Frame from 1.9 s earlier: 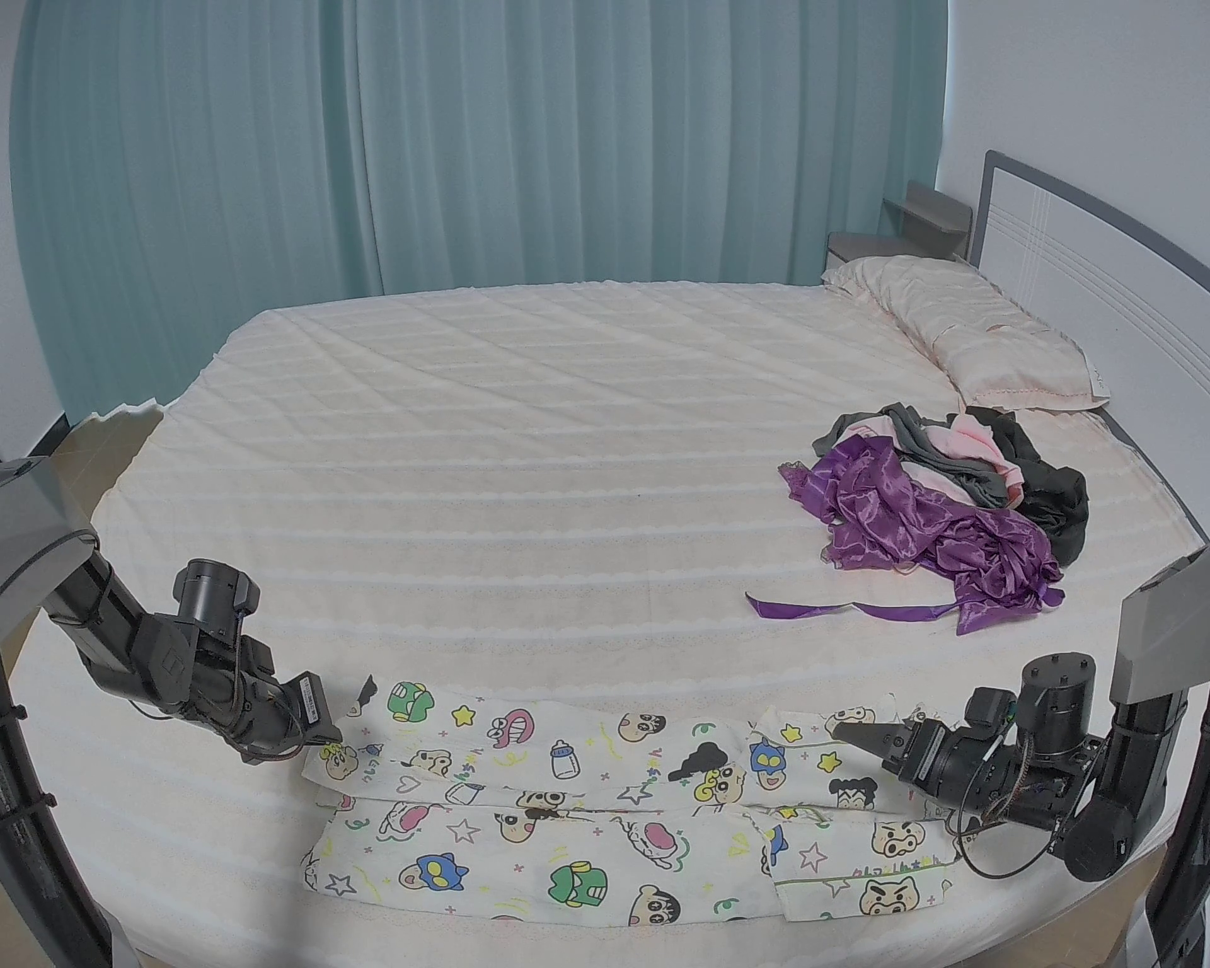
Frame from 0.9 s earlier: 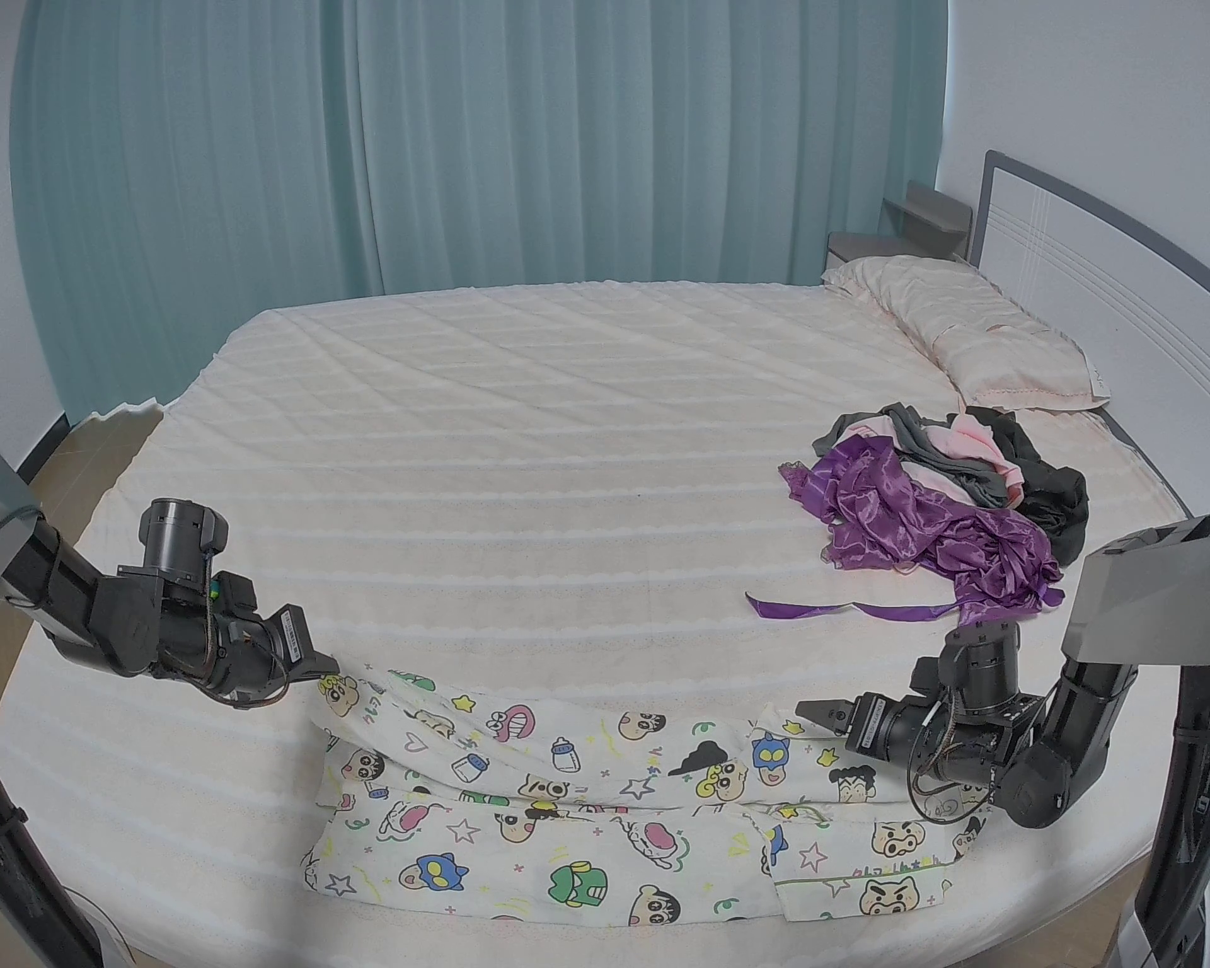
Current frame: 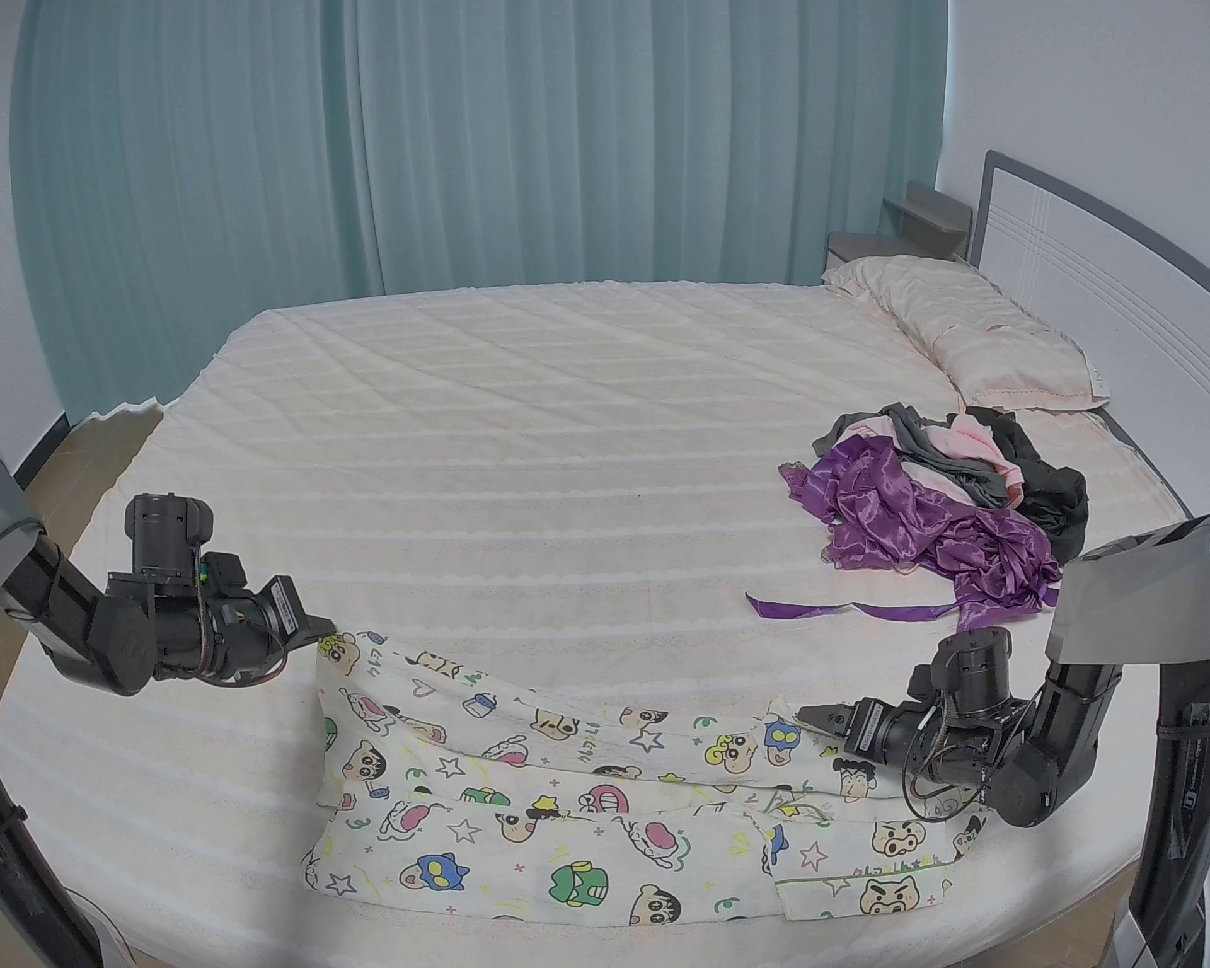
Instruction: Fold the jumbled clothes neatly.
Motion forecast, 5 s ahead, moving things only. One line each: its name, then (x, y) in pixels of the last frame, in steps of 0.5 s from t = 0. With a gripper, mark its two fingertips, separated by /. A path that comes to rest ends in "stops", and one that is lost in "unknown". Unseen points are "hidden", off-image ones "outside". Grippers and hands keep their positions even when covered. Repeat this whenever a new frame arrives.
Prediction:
robot's left gripper: (329, 632)/(332, 629) (309, 722)/(312, 721) (309, 780)/(320, 777) (262, 742)/(321, 709) (325, 702)/(386, 663) (348, 713)/(410, 677) (363, 696)/(367, 693) (347, 668)/(350, 666) (326, 694)/(377, 661) (315, 708)/(369, 658) (306, 706)/(359, 655)
robot's right gripper: (806, 711)/(867, 735) (809, 717)/(869, 741) (810, 717)/(871, 741) (815, 708)/(875, 734) (816, 714)/(876, 739) (816, 717)/(876, 742) (816, 717)/(876, 742) (816, 712)/(877, 737) (836, 688)/(893, 720) (879, 736)/(934, 767) (877, 770)/(887, 776)

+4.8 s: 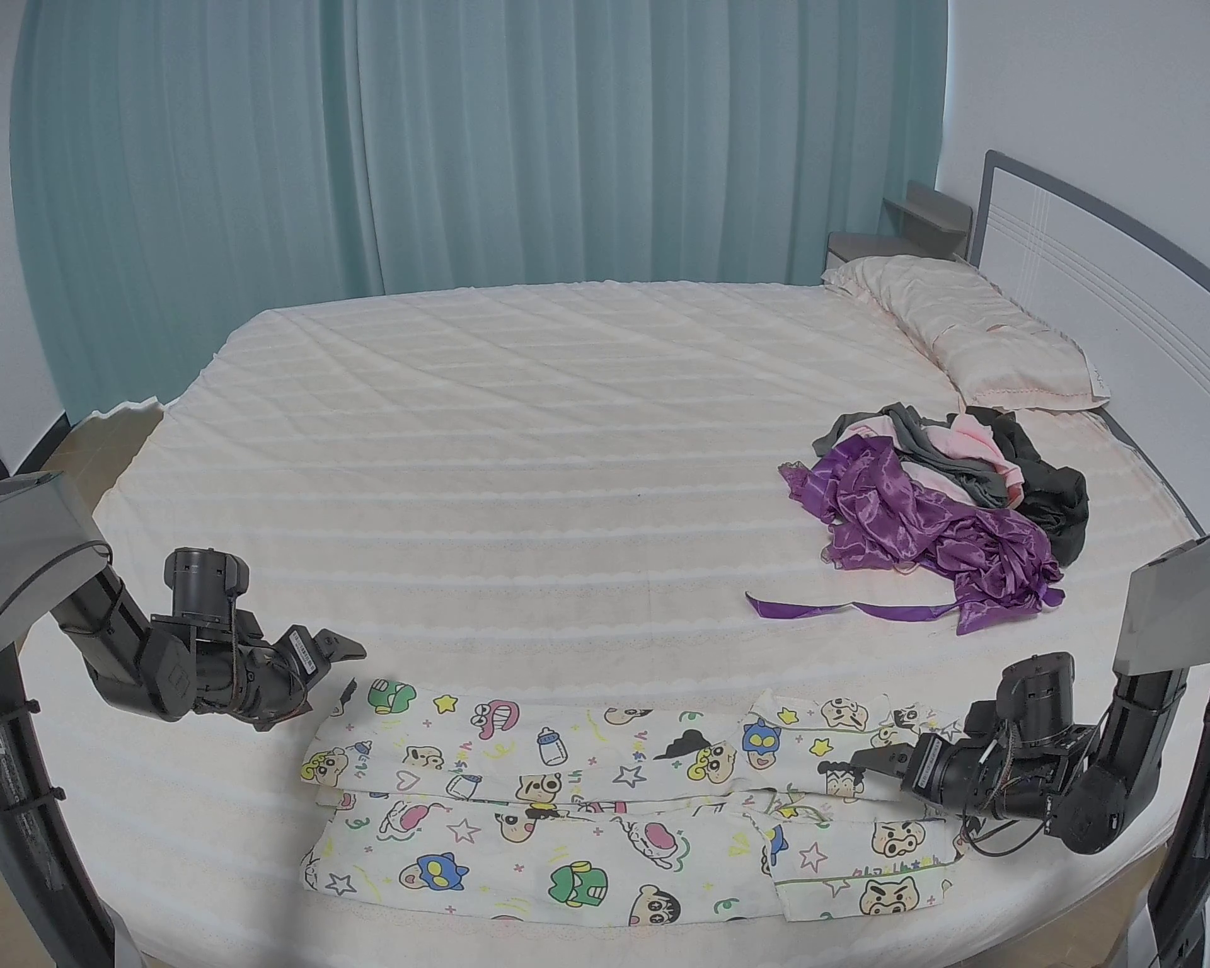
white cartoon-print garment: (633, 809) (636, 809) (639, 809) (641, 809) (641, 809) (641, 809) (641, 809) (639, 810) (627, 810) (583, 805) (525, 799)
robot's left gripper: (308, 705)/(361, 654) (305, 712)/(359, 661) (304, 716)/(358, 665) (294, 740)/(357, 703) (305, 774)/(373, 749) (316, 784)/(385, 761) (328, 782)/(398, 761) (368, 788)/(378, 786) (351, 773)/(358, 771) (292, 738)/(298, 736) (191, 681)/(196, 678)
robot's right gripper: (856, 756)/(904, 783) (905, 766)/(908, 768) (917, 766)/(920, 768) (895, 753)/(948, 786) (899, 743)/(951, 776) (897, 743)/(949, 776) (896, 744)/(948, 776) (896, 744)/(948, 776) (902, 734)/(953, 767) (916, 717)/(965, 753) (923, 710)/(971, 747)

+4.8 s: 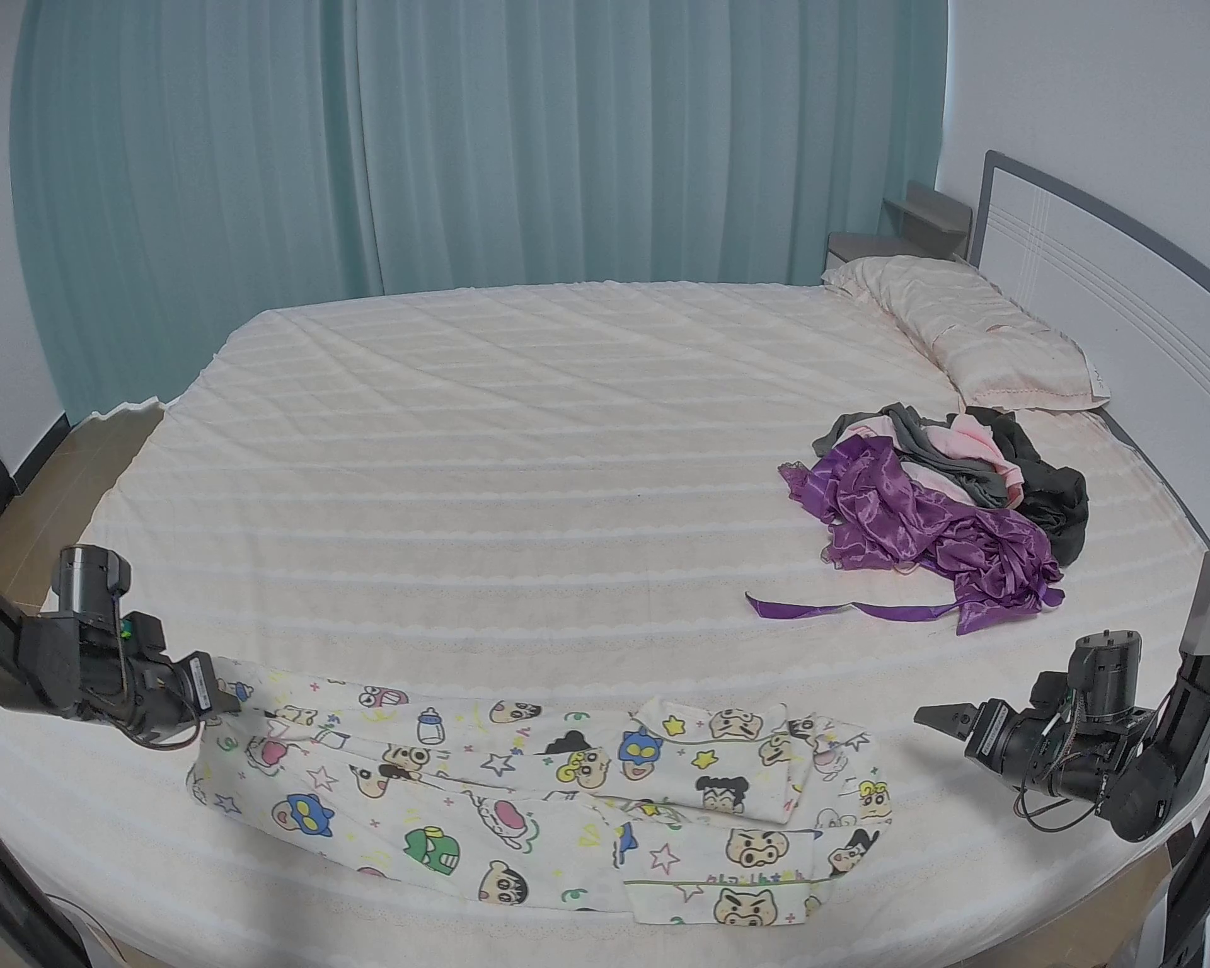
white cartoon-print garment: (539, 802) (505, 795) (531, 798) (596, 806) (627, 810) (632, 812) (633, 814) (636, 807) (644, 787) (652, 768) (684, 757)
robot's left gripper: (232, 709)/(238, 706) (190, 668)/(196, 665) (327, 696)/(335, 694) (560, 710)/(571, 709) (660, 682)/(672, 680) (654, 684)/(741, 666) (611, 691)/(739, 650) (474, 766)/(578, 714) (427, 827)/(514, 770) (421, 830)/(498, 763) (410, 822)/(483, 754)
robot's right gripper: (920, 714)/(968, 751) (926, 704)/(974, 743) (926, 702)/(974, 740) (925, 702)/(973, 739) (925, 700)/(973, 737) (924, 700)/(971, 737) (923, 701)/(971, 738) (915, 708)/(964, 744) (908, 716)/(958, 750) (898, 723)/(949, 755) (866, 688)/(907, 738)

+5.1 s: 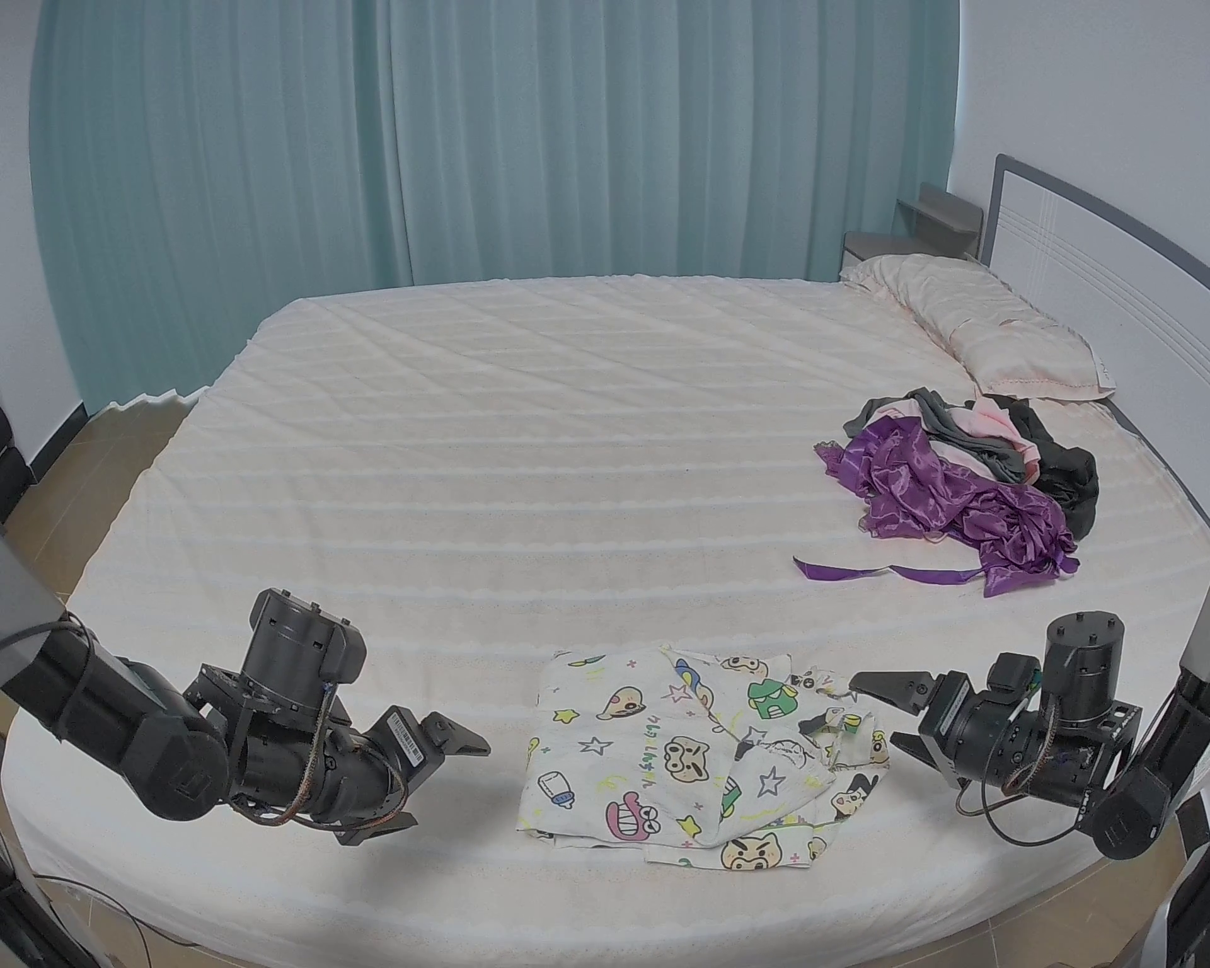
robot's left gripper: (412, 819)/(485, 750) (418, 822)/(490, 756) (417, 824)/(489, 758) (417, 826)/(489, 760) (416, 827)/(489, 761) (416, 826)/(489, 761) (419, 830)/(493, 765) (424, 836)/(500, 773) stops
robot's right gripper: (858, 680)/(896, 735) (803, 692)/(845, 747) (761, 672)/(807, 724) (809, 623)/(847, 680) (837, 623)/(873, 683) (770, 636)/(816, 692) (704, 657)/(765, 705) (665, 733)/(745, 764) (721, 815)/(813, 831) (728, 784)/(822, 803) (675, 777)/(766, 798)

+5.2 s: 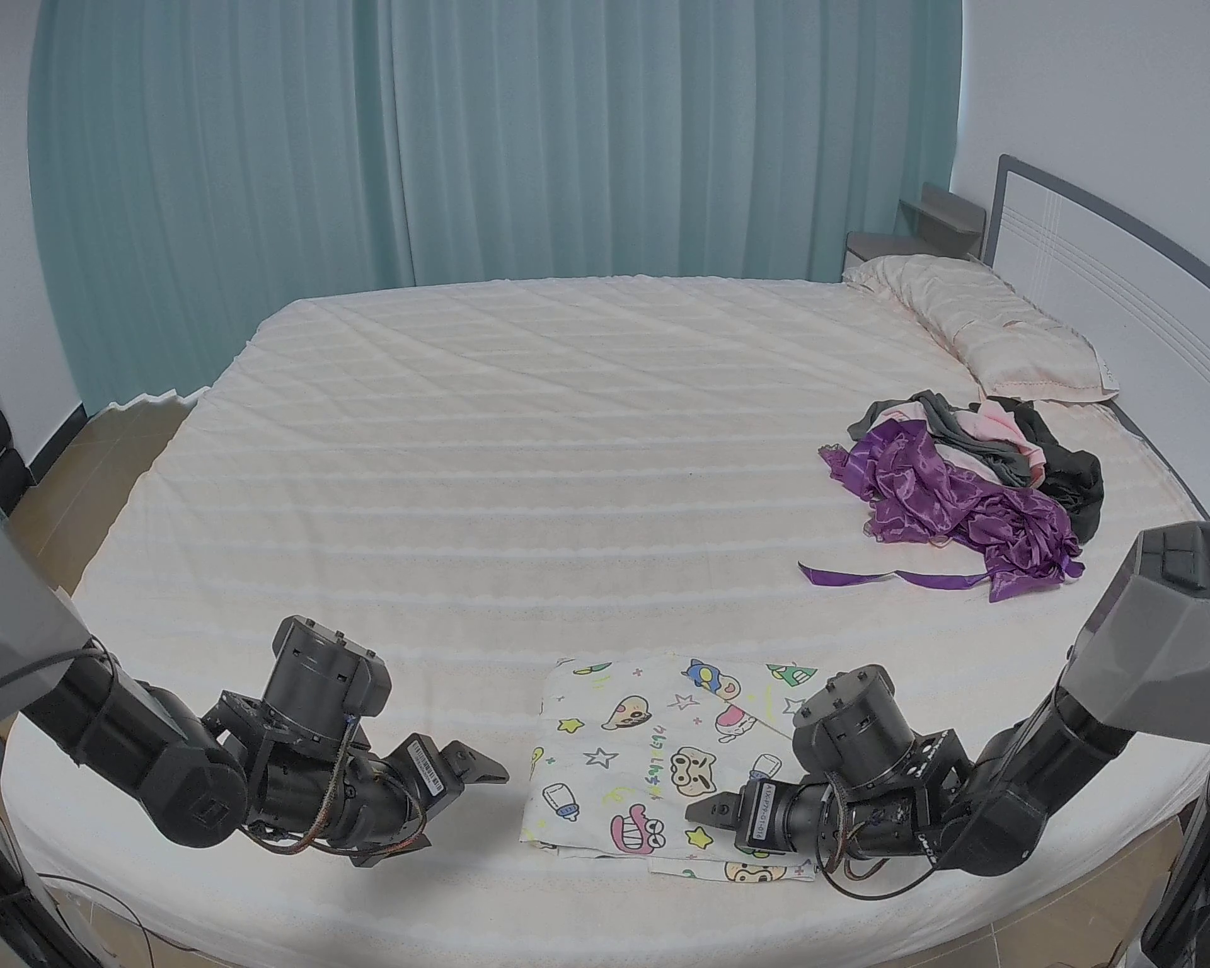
robot's right gripper: (692, 808)/(781, 825) (732, 771)/(817, 796) (696, 731)/(776, 767) (756, 609)/(820, 657) (784, 603)/(845, 651) (780, 743)/(853, 769) (762, 792)/(839, 806) (771, 780)/(847, 792) (755, 820)/(834, 826) (807, 835)/(811, 835) (837, 843)/(842, 844)

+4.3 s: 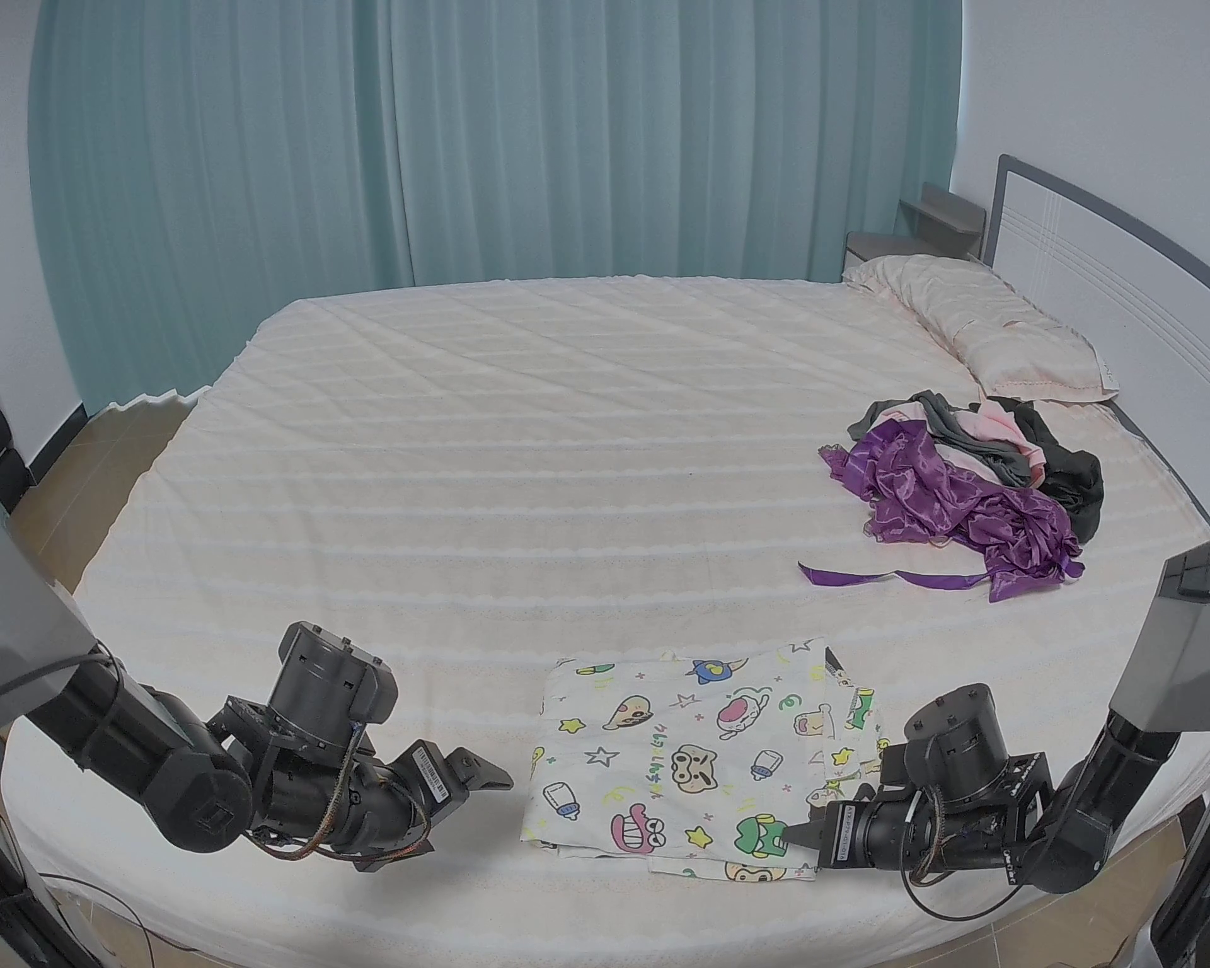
robot's left gripper: (429, 845)/(507, 784) (429, 845)/(507, 784) (430, 845)/(508, 784) (430, 846)/(509, 785) (431, 846)/(509, 786) (431, 847)/(510, 787) (431, 847)/(510, 787) (431, 847)/(510, 787) (457, 786)/(536, 726) (506, 741)/(586, 683) (510, 749)/(591, 692)
robot's right gripper: (783, 830)/(818, 832) (825, 845)/(829, 845) (846, 854)/(850, 854) (831, 853)/(875, 856) (817, 702)/(883, 730) (786, 638)/(847, 672) (823, 656)/(826, 657) (829, 650)/(840, 658) (849, 668)/(906, 704) (855, 702)/(909, 741) (856, 719)/(911, 757)

